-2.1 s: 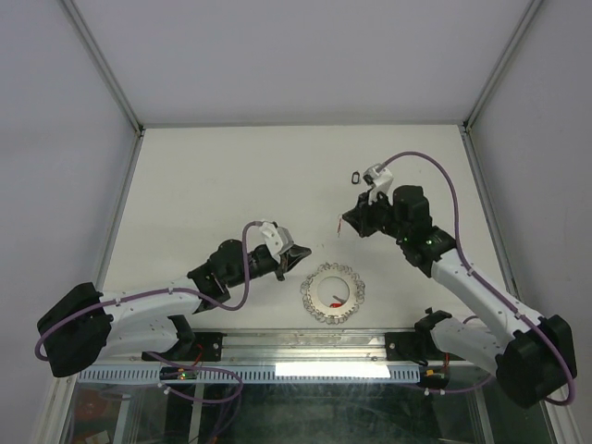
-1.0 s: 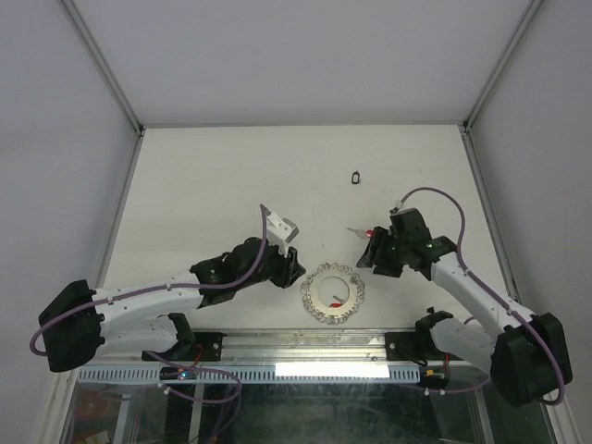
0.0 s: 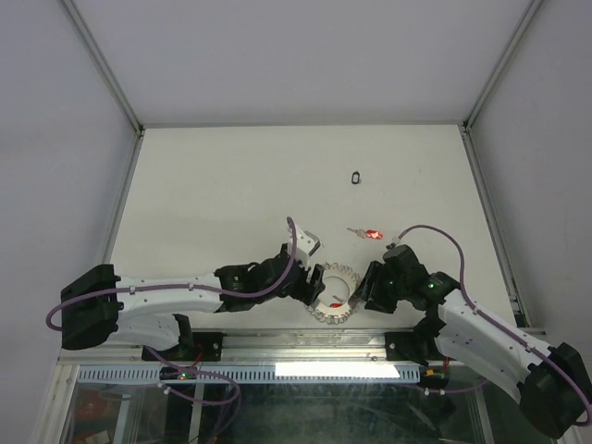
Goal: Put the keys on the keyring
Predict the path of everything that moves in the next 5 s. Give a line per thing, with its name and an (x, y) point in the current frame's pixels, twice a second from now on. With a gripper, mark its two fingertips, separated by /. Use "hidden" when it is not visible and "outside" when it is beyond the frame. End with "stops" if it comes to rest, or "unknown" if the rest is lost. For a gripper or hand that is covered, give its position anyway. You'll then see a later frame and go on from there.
metal disc with keyrings: (333, 292) (327, 291) (322, 287) (322, 287) (322, 287) (322, 287) (320, 288) (317, 287) (319, 282) (326, 269) (326, 268)
key with red-framed tag: (338, 302) (334, 300) (329, 295) (329, 295) (329, 295) (329, 295) (328, 295) (326, 295) (330, 294) (354, 286) (357, 285)
robot's left gripper: (304, 272)/(323, 285) (302, 267)/(316, 278) (306, 263)/(316, 271) (301, 252)/(312, 260) (305, 260)/(313, 266) (314, 278)/(319, 282) (321, 283)/(324, 286) (322, 283)/(326, 286) (322, 279)/(327, 284) (318, 250)/(325, 260) (312, 248)/(319, 259)
robot's right gripper: (351, 299)/(364, 306) (342, 293)/(350, 298) (345, 286)/(345, 286) (346, 267)/(357, 268) (348, 257)/(364, 260) (342, 269)/(356, 275) (336, 277)/(345, 284) (341, 282)/(344, 284) (345, 277)/(345, 277) (337, 257)/(337, 257) (345, 245)/(355, 243)

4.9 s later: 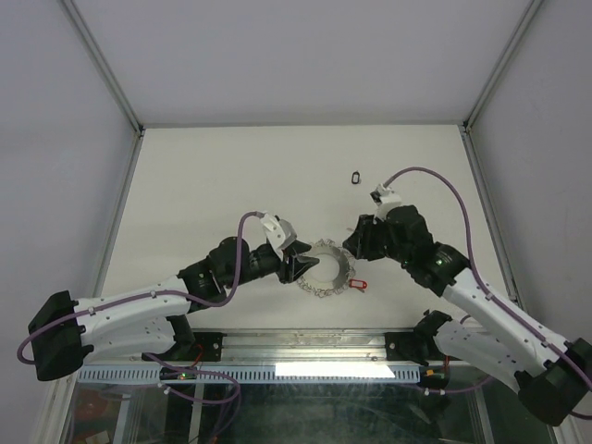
robot's left gripper: (312, 248)/(319, 259) (312, 252)/(319, 261) (312, 254)/(319, 263) (313, 256)/(319, 265) (314, 258)/(320, 266) (314, 259)/(320, 268) (315, 259)/(321, 268) (315, 260)/(321, 268) (314, 258)/(320, 265) (308, 256)/(313, 264) (306, 256)/(312, 265)
robot's right gripper: (345, 243)/(354, 241) (353, 257)/(369, 260) (343, 256)/(356, 259) (341, 266)/(350, 267) (345, 266)/(351, 267) (344, 266)/(355, 267) (351, 266)/(362, 268) (348, 274)/(359, 275) (337, 247)/(346, 245) (326, 238)/(334, 232) (334, 244)/(340, 238)

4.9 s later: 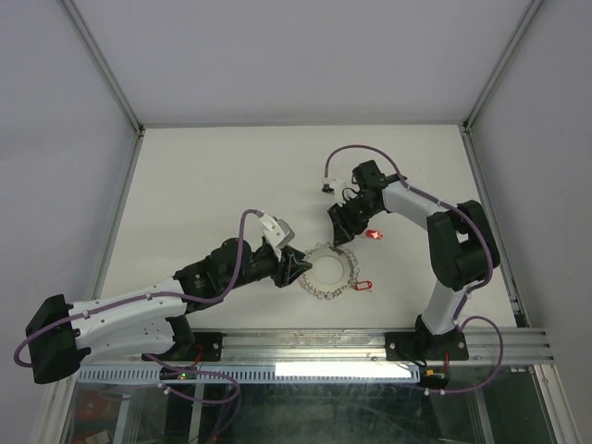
metal disc with keyrings: (328, 270) (328, 270) (328, 271) (328, 271) (328, 271) (328, 271) (328, 271) (328, 271) (328, 271) (328, 271) (331, 256)
robot's right gripper: (335, 244)/(341, 238) (333, 246)/(337, 242) (333, 248)/(337, 244) (329, 240)/(336, 237) (334, 240)/(342, 243) (350, 239)/(357, 242) (351, 247)/(356, 251) (350, 249)/(354, 252) (350, 252)/(352, 253) (349, 249)/(349, 249) (341, 225)/(341, 225)

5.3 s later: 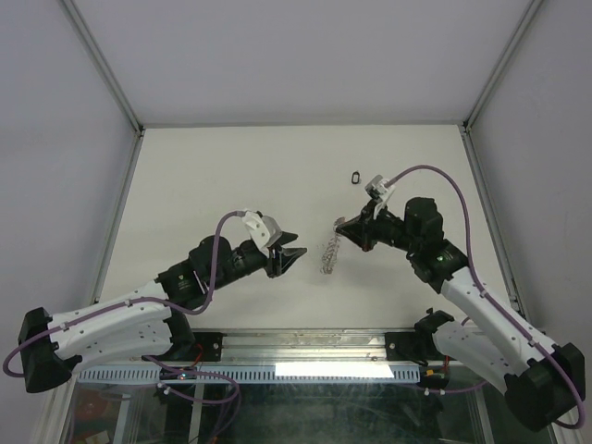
metal disc with keyrings: (332, 246) (330, 252) (327, 262) (324, 269) (324, 272) (324, 274) (323, 276) (323, 278) (322, 280) stops
robot's left gripper: (299, 237)/(306, 249) (311, 232)/(318, 245) (319, 242)/(324, 255) (326, 254)/(328, 266) (331, 259)/(331, 261) (328, 262)/(329, 263) (321, 272)/(321, 273) (316, 280)/(316, 281) stops
robot's right gripper: (337, 228)/(337, 228) (332, 239)/(332, 239) (330, 251)/(330, 251) (329, 257)/(329, 257) (328, 259)/(328, 259) (330, 265)/(330, 250) (336, 260)/(339, 246) (332, 266)/(333, 256) (322, 284)/(321, 275) (315, 286)/(314, 279) (316, 283)/(316, 278)

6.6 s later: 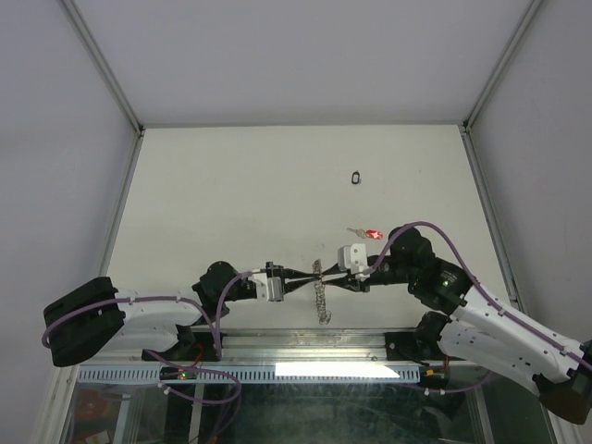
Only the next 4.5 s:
robot's right gripper: (322, 282)/(321, 275) (320, 279)/(320, 279) (328, 280)/(328, 280) (334, 278)/(334, 278) (332, 278)/(332, 278) (331, 278)/(331, 278) (331, 277)/(331, 277) (331, 281)/(331, 271) (328, 287)/(328, 274) (324, 283)/(324, 276)

